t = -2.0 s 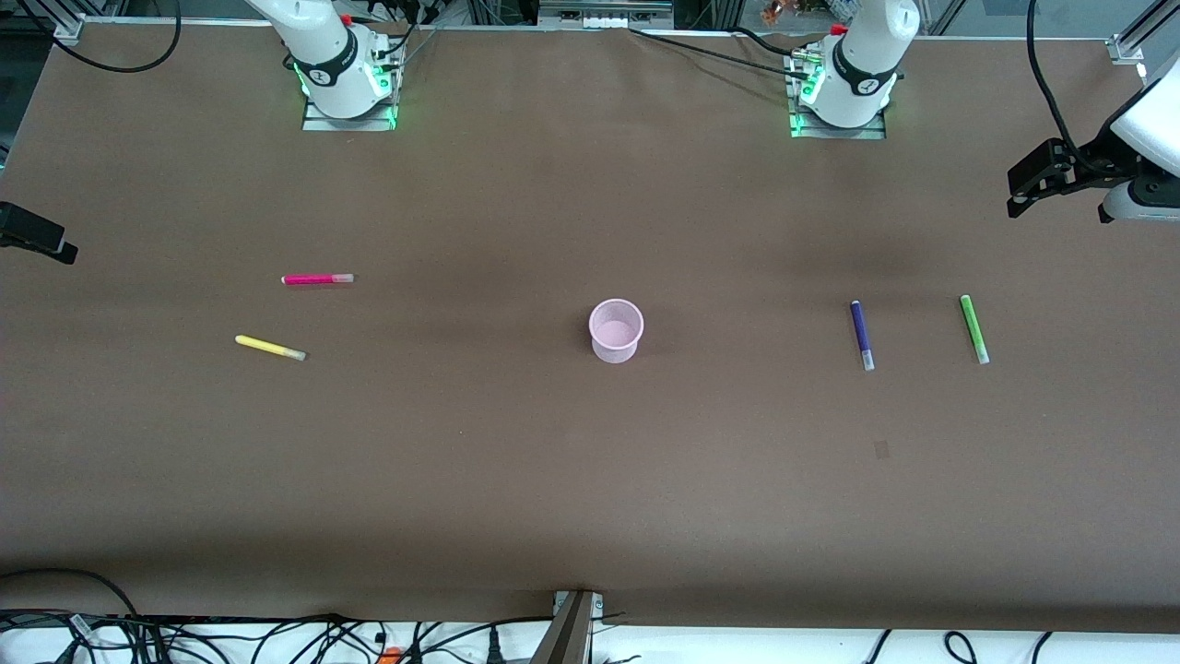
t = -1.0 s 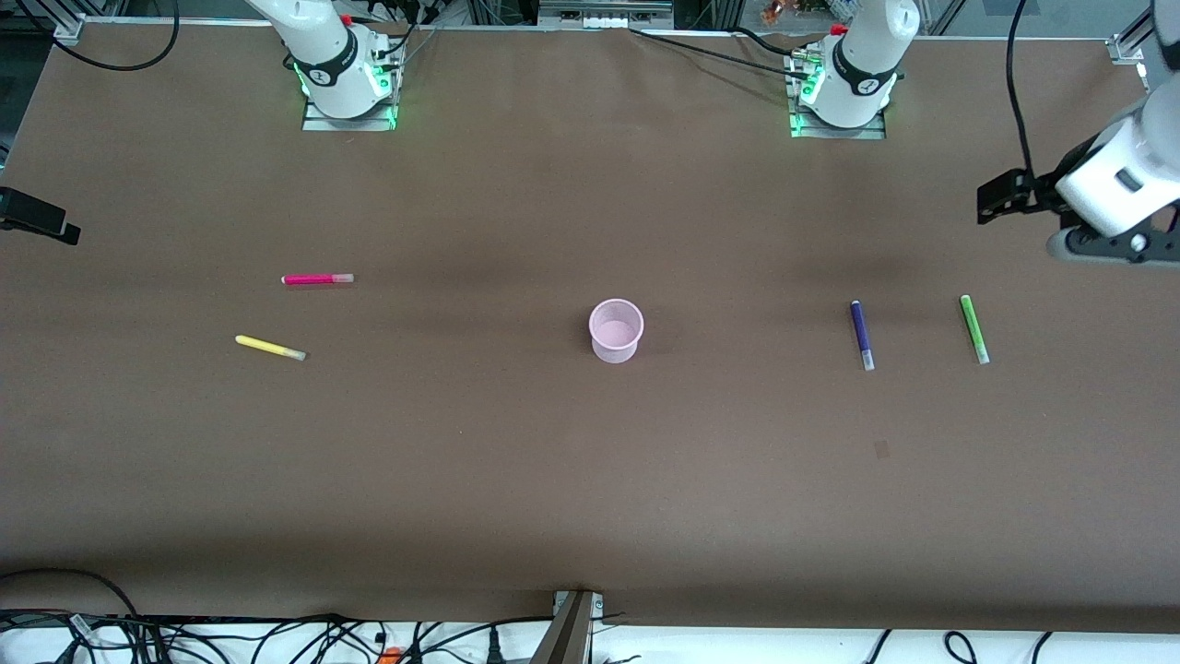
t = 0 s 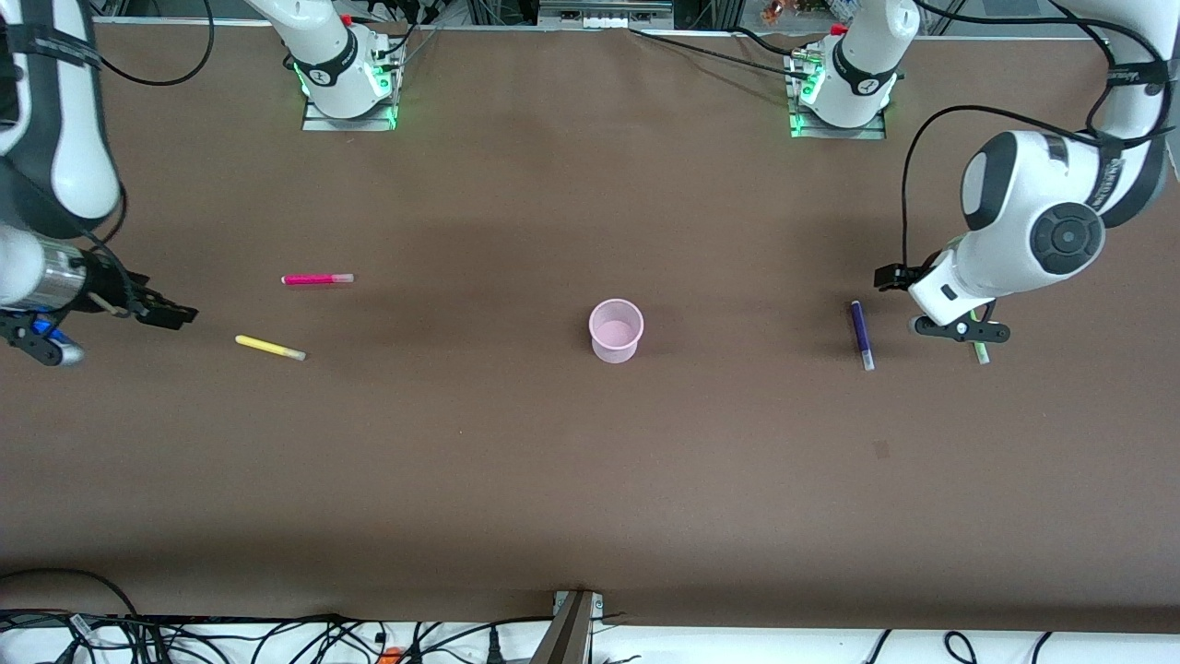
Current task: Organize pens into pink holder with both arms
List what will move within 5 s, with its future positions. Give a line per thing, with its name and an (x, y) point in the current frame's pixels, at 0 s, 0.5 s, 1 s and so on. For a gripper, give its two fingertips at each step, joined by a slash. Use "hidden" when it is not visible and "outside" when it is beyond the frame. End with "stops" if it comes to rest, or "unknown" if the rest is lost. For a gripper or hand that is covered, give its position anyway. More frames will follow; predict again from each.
purple pen: (861, 336) (861, 336) (861, 336) (859, 334) (850, 323) (840, 313) (757, 273) (692, 261) (666, 275) (649, 294) (641, 306)
robot's left gripper: (883, 285)/(938, 291) (847, 295)/(895, 300) (842, 301)/(872, 304) (848, 305)/(862, 307) (856, 311)/(865, 312) (853, 273)/(864, 276) (781, 231)/(791, 237) (726, 227)/(731, 233) (702, 251)/(704, 258) (678, 282)/(677, 289) (679, 289)/(678, 295)
robot's right gripper: (144, 283)/(189, 313) (225, 282)/(256, 321) (258, 267)/(280, 306) (275, 263)/(291, 294) (286, 263)/(300, 293) (286, 267)/(300, 297) (289, 271)/(301, 297) (295, 282)/(298, 289) stops

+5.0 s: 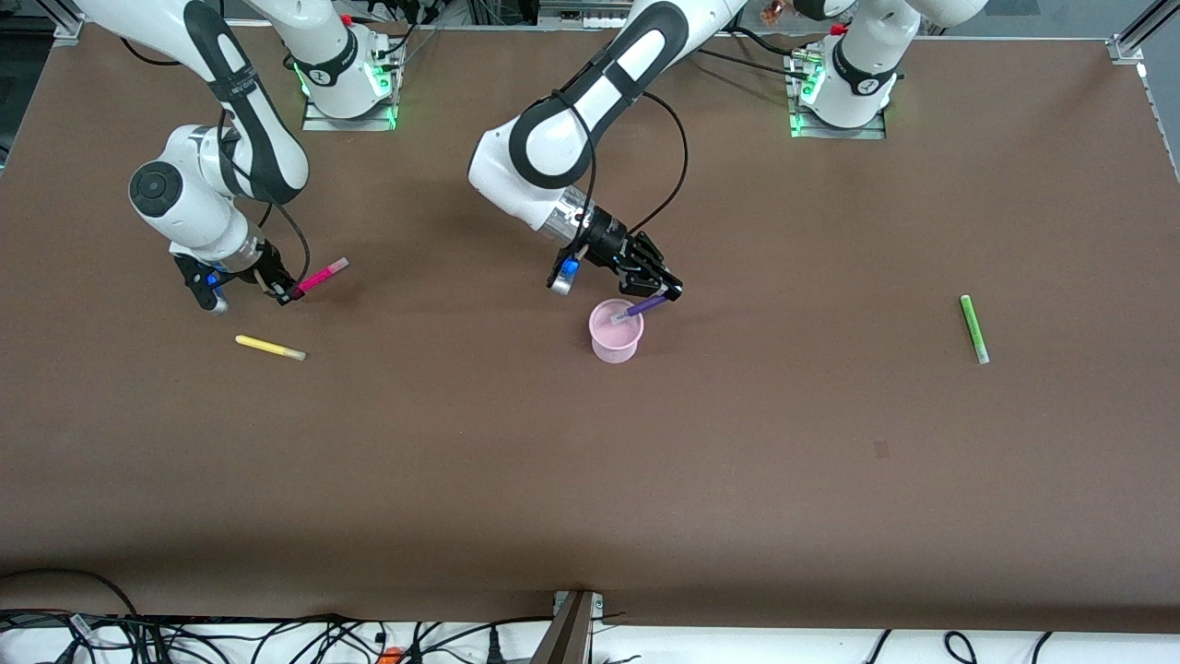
purple pen: (642, 306) (633, 315) (621, 330) stops
pink pen: (317, 278) (314, 277) (302, 270) (273, 245) (304, 242) (425, 262) (530, 269) (553, 295) (574, 316) (593, 315) (596, 318)
robot's left gripper: (680, 288)/(679, 295) (675, 283)/(672, 300) (690, 259)/(698, 295) (806, 275)/(858, 317) (884, 317)/(953, 342) (906, 303)/(977, 321) (924, 276)/(998, 292) (968, 244)/(1045, 256) (958, 226)/(1033, 239) (1003, 256)/(1081, 264) (1027, 258)/(1107, 263)
robot's right gripper: (293, 289)/(297, 296) (293, 289)/(297, 296) (278, 284)/(283, 291) (231, 250)/(236, 258) (265, 256)/(270, 265) (392, 276)/(398, 286) (496, 280)/(501, 289) (532, 300)/(538, 308) (554, 325)/(561, 332) (577, 319)/(585, 325) (579, 319)/(586, 326)

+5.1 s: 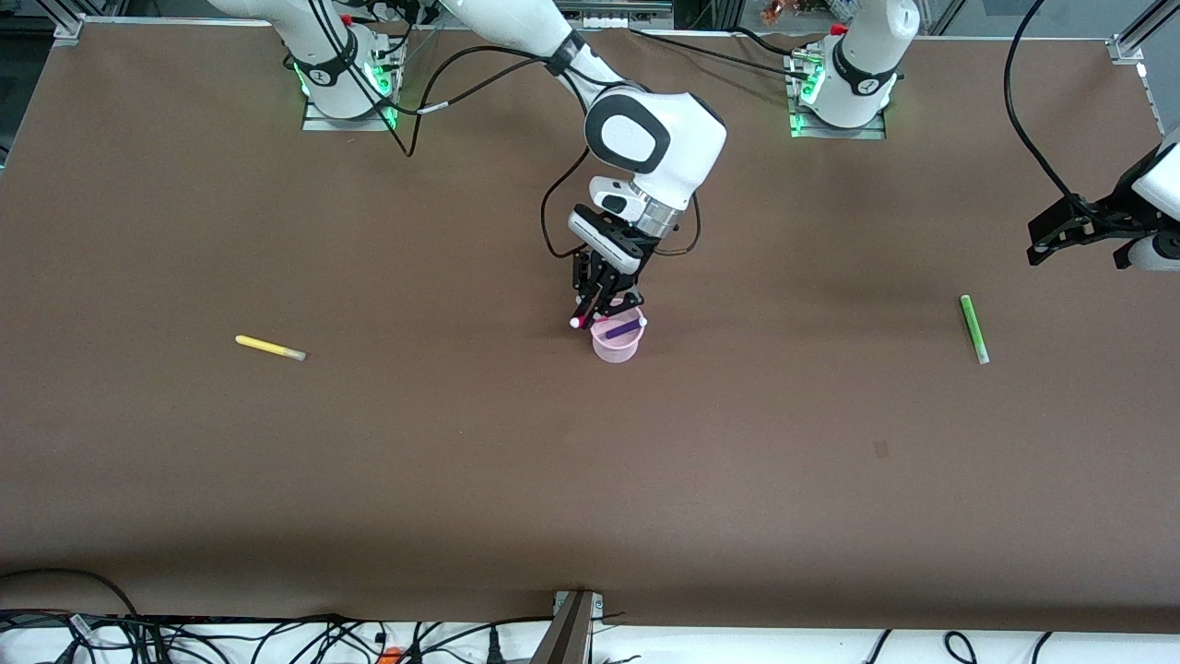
robot's left gripper: (1033, 259)/(1113, 262) (1018, 258)/(1097, 263) (1012, 257)/(1091, 262) (1003, 254)/(1081, 261) (994, 249)/(1072, 257) stops
robot's right gripper: (577, 321)/(584, 328) (577, 321)/(585, 328) (571, 306)/(602, 334) (517, 286)/(561, 327) (315, 288)/(378, 322) (164, 307)/(230, 319) (169, 328)/(228, 334) (153, 304)/(211, 310) (88, 282)/(150, 291) (76, 278)/(139, 287) (91, 275)/(154, 282)

